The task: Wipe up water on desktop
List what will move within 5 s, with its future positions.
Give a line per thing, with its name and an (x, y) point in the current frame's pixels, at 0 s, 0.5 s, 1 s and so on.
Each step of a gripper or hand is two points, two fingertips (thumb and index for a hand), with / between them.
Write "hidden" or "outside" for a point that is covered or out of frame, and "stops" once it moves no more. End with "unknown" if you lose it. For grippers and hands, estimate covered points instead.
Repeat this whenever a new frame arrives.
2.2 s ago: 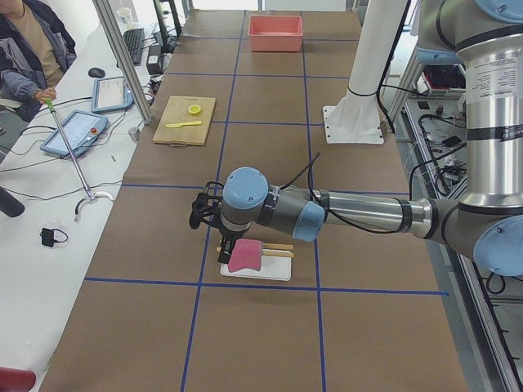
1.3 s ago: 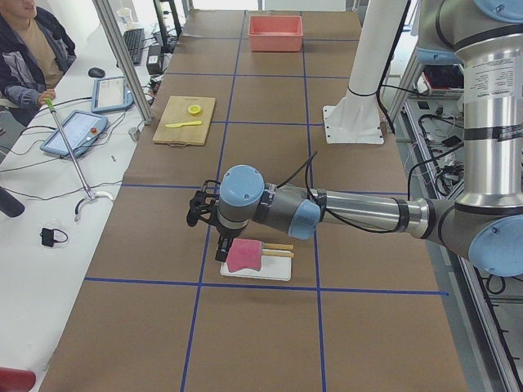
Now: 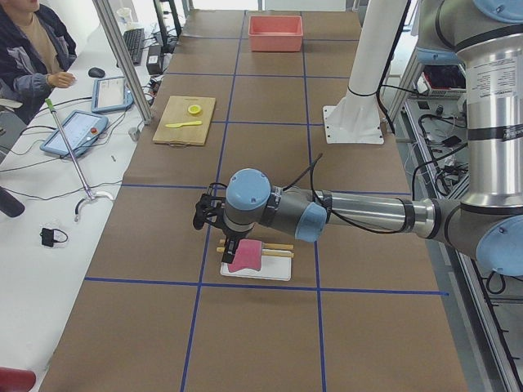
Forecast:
pink cloth: (245, 256) (245, 256) (245, 256) (245, 256) (245, 256) (245, 256) (245, 256) (245, 256) (245, 256) (244, 255) (240, 236)
hand in image (person's right) on the left: (69, 74)/(74, 79) (69, 74)/(75, 79) (69, 74)/(75, 79) (69, 74)/(75, 79) (69, 74)/(75, 79) (69, 74)/(75, 79) (76, 60)/(83, 62) (83, 46)/(91, 45) (86, 31)/(94, 27) (68, 8)/(73, 5) (65, 11)/(69, 10)
robot's left gripper: (229, 257)/(237, 228) (232, 256)/(239, 228) (232, 254)/(236, 227) (233, 262)/(236, 234) (236, 272)/(240, 245) (240, 274)/(243, 247) (236, 269)/(238, 245) (233, 262)/(235, 240) (234, 258)/(236, 242) (235, 253)/(236, 246) (235, 244)/(235, 244)

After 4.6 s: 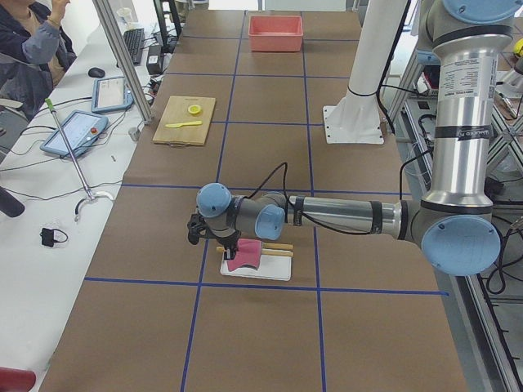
pink cloth: (244, 255) (239, 231) (233, 208) (236, 164) (245, 104) (248, 89) (250, 74) (249, 69) (248, 70) (248, 71) (253, 68)
hand in image (person's right) on the left: (65, 3)/(69, 1) (65, 12)/(70, 13) (66, 22)/(71, 24) (67, 42)/(71, 47) (67, 70)/(69, 75) (57, 55)/(58, 56) (47, 39)/(46, 36) (30, 22)/(25, 17) (12, 9)/(3, 4) (9, 14)/(2, 9) (13, 17)/(6, 12)
robot's left gripper: (235, 251)/(236, 248) (236, 240)/(236, 240) (229, 203)/(229, 202) (223, 140)/(223, 140) (240, 93)/(240, 93) (248, 69)/(248, 68) (249, 56)/(249, 55) (244, 61)/(244, 60) (243, 61)/(243, 61) (243, 63)/(243, 63) (250, 59)/(250, 59)
robot's right gripper: outside outside outside outside outside (276, 3)/outside (274, 9)/(265, 6) (270, 27)/(261, 24) (268, 43)/(257, 37) (269, 54)/(258, 48) (268, 57)/(258, 51)

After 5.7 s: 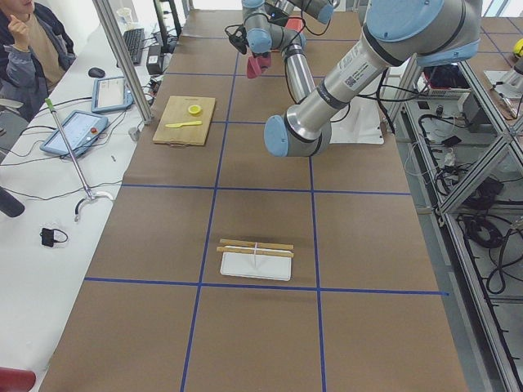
pink cloth: (259, 64) (258, 64) (262, 69) (269, 79) (282, 94) (284, 88) (284, 77) (281, 76) (281, 80) (289, 98) (288, 84)
hand in image (person's right) on the left: (20, 22)/(11, 16) (13, 18)/(6, 8) (11, 17)/(4, 5) (11, 17)/(5, 6) (12, 19)/(6, 8) (13, 19)/(8, 8) (14, 20)/(9, 9) outside outside (73, 83)/(76, 93) (73, 83)/(76, 93)
robot's left gripper: (256, 57)/(256, 57) (256, 57)/(255, 56) (247, 63)/(239, 55) (230, 87)/(217, 70) (219, 110)/(209, 90) (216, 119)/(208, 98) (212, 123)/(205, 102) (203, 159)/(204, 136) (193, 199)/(202, 176) (189, 207)/(200, 184) (188, 215)/(200, 192)
robot's right gripper: (266, 58)/(260, 54) (263, 57)/(263, 57) (265, 58)/(264, 58) (278, 75)/(277, 74) (284, 92)/(284, 92) (286, 89)/(286, 88) (285, 71)/(285, 70) (283, 62)/(283, 61) (280, 80)/(280, 80) (287, 102)/(287, 101) (283, 91)/(283, 91)

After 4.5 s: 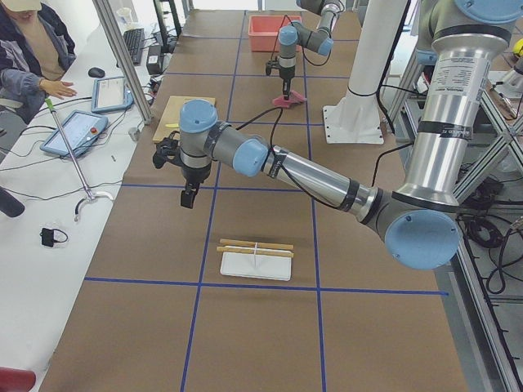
pink cloth: (289, 100) (288, 86) (287, 72) (286, 70) (285, 81) (282, 85) (281, 74) (282, 49) (280, 35) (279, 21) (276, 17)
robot's left gripper: (190, 206)/(200, 183) (188, 215)/(200, 191) stops
robot's right gripper: (287, 101)/(287, 100) (283, 94)/(284, 93) (283, 70)/(283, 69) (284, 63)/(284, 62) (283, 90)/(283, 89) (281, 96)/(281, 95) (282, 69)/(282, 68) (281, 39)/(281, 38) (282, 15)/(281, 14) (281, 8)/(281, 7) (275, 11)/(275, 10)

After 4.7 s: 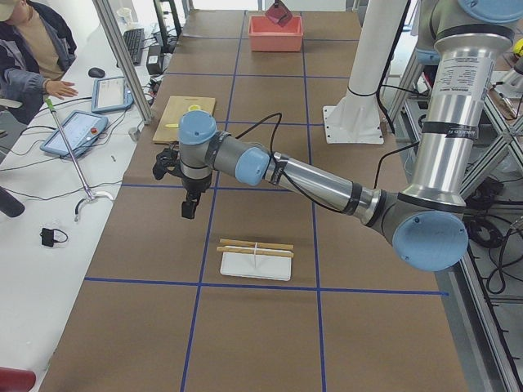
pink cloth: (279, 14) (274, 20) (274, 26) (275, 33) stops
robot's left gripper: (191, 217)/(202, 193) (191, 216)/(202, 192) (195, 221)/(205, 197) (215, 242)/(222, 215) (234, 268)/(240, 239) (234, 269)/(240, 240) (232, 256)/(239, 227) (238, 260)/(244, 231) (234, 259)/(241, 230) (234, 261)/(240, 232) (235, 265)/(241, 235)
robot's right gripper: (279, 9)/(278, 8) (275, 14)/(274, 12) (275, 13)/(274, 7) (276, 6)/outside (280, 3)/outside stops

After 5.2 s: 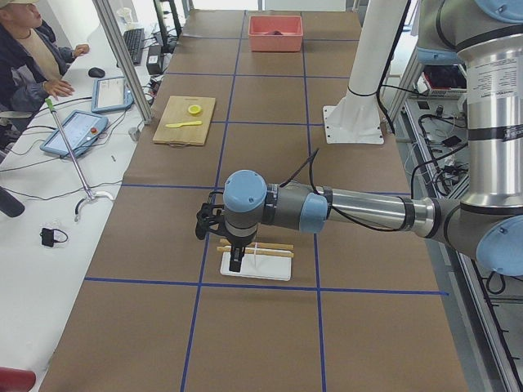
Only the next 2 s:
hand in image (person's right) on the left: (69, 83)/(74, 91) (61, 89)/(64, 96) (54, 94)/(55, 100) stops

